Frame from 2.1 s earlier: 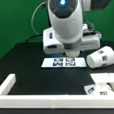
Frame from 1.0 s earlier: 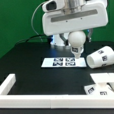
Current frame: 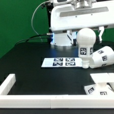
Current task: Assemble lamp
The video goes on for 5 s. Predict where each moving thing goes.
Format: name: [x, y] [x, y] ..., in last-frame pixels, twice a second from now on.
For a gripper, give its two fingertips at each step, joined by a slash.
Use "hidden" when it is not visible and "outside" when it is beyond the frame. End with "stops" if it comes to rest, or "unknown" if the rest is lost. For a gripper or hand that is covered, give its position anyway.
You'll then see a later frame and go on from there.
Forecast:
white lamp bulb: [86, 46] [100, 47] [99, 49] [98, 52] [101, 56] [102, 60] [102, 63] stops
gripper: [77, 45]/[96, 43] [93, 50]/[113, 47] [90, 49]/[110, 47] [90, 51]/[110, 49] [92, 55]/[112, 53] [93, 58]/[112, 56] [94, 63]/[113, 61] [92, 63]/outside [90, 56]/outside [92, 62]/outside [94, 62]/[113, 60]

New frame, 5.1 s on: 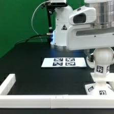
white lamp bulb: [103, 63] [107, 63] [107, 63] [106, 64] [105, 64] [104, 64] [102, 64] [102, 64] [103, 65] [104, 65] [104, 65]
white lamp base: [101, 85] [103, 85] [104, 85] [103, 86] [103, 86] stops
gripper: [94, 62]/outside [97, 60]/outside [99, 63]/[112, 66] [96, 62]/outside [94, 59]/outside [91, 62]/outside [92, 63]/[111, 60] [92, 61]/[111, 63] [93, 59]/[106, 64] [92, 60]/[113, 63] [91, 61]/outside

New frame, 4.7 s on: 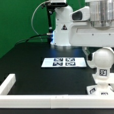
gripper: [93, 60]/outside [92, 61]/outside [94, 61]/outside [100, 59]/[113, 64] [104, 59]/[111, 65] [97, 60]/outside [93, 61]/outside [95, 63]/outside [95, 62]/outside [101, 61]/[111, 65] [104, 61]/[109, 66]

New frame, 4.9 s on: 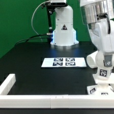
white lamp bulb: [105, 66] [105, 66] [104, 66] [104, 66] [105, 66] [105, 66] [104, 66] [103, 66] [101, 66] stops
white lamp base: [103, 87] [103, 87] [103, 87] [103, 87] [103, 87] [103, 87] [102, 86] [101, 86] [100, 87] stops
gripper: [103, 61]/[109, 66] [103, 60]/[111, 66] [96, 59]/outside [93, 63]/outside [96, 63]/outside [96, 62]/outside [102, 61]/[110, 66] [103, 60]/[106, 66] [105, 57]/[110, 63] [106, 47]/[113, 51] [106, 44]/outside

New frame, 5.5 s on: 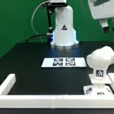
gripper: [107, 33]/outside [103, 36]/[113, 37] [99, 41]/[109, 42] [87, 49]/[96, 49] [83, 51]/[92, 51] [83, 53]/[90, 51] [85, 53]/[92, 52] [86, 53]/[91, 53] [85, 54]/[91, 54] [87, 59]/[96, 58] [86, 58]/[93, 57]

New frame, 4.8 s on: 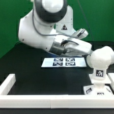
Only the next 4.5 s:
white lamp shade: [102, 57] [102, 57] [102, 57] [102, 57] [102, 57] [99, 54] [93, 49] [87, 46] [81, 42] [75, 39]
gripper: [87, 58]/[95, 56] [84, 59]/[91, 59] [89, 62]/[95, 64] [94, 62]/[101, 64] [95, 63]/[99, 64] [96, 63]/[96, 63] [86, 47]/[86, 46] [82, 46]/[83, 45] [77, 21]/[78, 21] [76, 24]/[77, 23]

